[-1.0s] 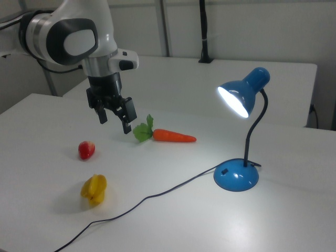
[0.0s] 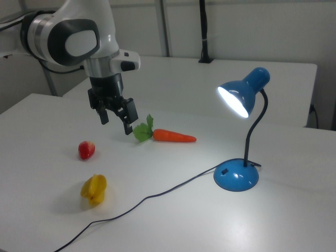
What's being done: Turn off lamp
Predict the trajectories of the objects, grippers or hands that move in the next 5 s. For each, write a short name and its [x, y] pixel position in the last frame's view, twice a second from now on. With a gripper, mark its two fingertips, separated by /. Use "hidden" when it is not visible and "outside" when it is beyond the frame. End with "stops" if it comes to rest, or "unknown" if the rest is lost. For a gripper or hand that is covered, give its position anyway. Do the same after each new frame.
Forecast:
robot gripper: [105, 123]/[129, 133] [112, 126]/[126, 133] [119, 130]/[124, 132] [140, 136]/[142, 136] [170, 145]/[173, 144] [201, 153]/[204, 151] [214, 160]/[218, 157] [222, 165]/[225, 163] [223, 170]/[226, 168] [222, 175]/[225, 173] [214, 178]/[217, 176]

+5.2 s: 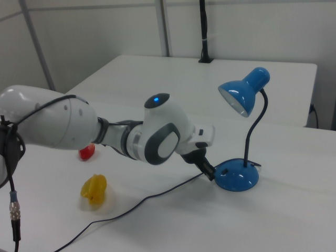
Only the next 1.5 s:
robot gripper: [211, 180]/[214, 177] [162, 154]/[165, 152] [130, 139]/[142, 142] [98, 124]/[119, 131]

